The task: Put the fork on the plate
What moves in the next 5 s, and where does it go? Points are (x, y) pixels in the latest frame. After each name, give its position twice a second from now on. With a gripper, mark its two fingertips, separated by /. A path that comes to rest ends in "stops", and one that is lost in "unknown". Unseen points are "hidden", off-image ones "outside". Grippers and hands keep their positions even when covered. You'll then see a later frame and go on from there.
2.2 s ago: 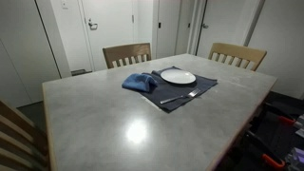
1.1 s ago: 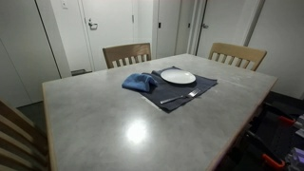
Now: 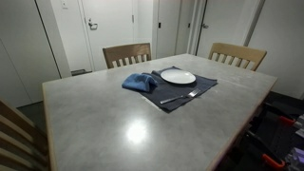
gripper: outside outside outside outside outside/(228, 0) (215, 12)/(213, 12) (212, 19)/(216, 19) (211, 19)/(217, 20) (202, 23)/(211, 26) (193, 36)/(205, 43) (190, 43)/(203, 51)

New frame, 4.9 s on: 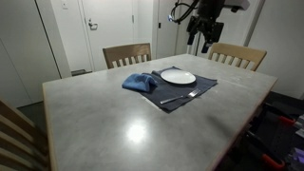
silver fork: (181, 96) (181, 96) (181, 96) (181, 96) (181, 96) (182, 97) (184, 96) (187, 96) stops
gripper: (190, 44)/(203, 52) (188, 48)/(203, 56) (178, 67)/(194, 75) (174, 80)/(191, 87) (177, 93)/(193, 99) (180, 97)/(194, 104) (182, 97)/(195, 106) (184, 96)/(197, 106) (186, 93)/(199, 102) (186, 89)/(197, 96) (184, 88)/(195, 96)

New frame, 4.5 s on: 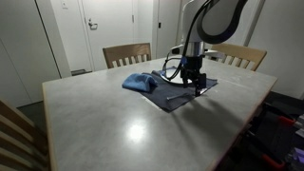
silver fork: (188, 94) (188, 94) (188, 94) (188, 94) (188, 95) (188, 95) (189, 95) (190, 94) (194, 86) (191, 79) (184, 71)
gripper: (185, 88)/(197, 96) (184, 88)/(195, 96) (184, 90)/(194, 97) (184, 95)/(194, 102) (184, 95)/(190, 100) (185, 96)/(188, 99) (186, 97)/(187, 98) (189, 96)/(191, 97) (191, 88)/(192, 89) (190, 79)/(190, 80) (182, 72)/(183, 73)

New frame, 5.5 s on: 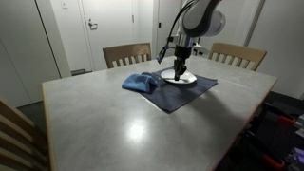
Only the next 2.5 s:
gripper: (176, 80)/(176, 81) (174, 80)/(175, 80) (172, 79)/(173, 80) (172, 79)/(173, 80) (172, 77)/(177, 81) (171, 59)/(181, 65)

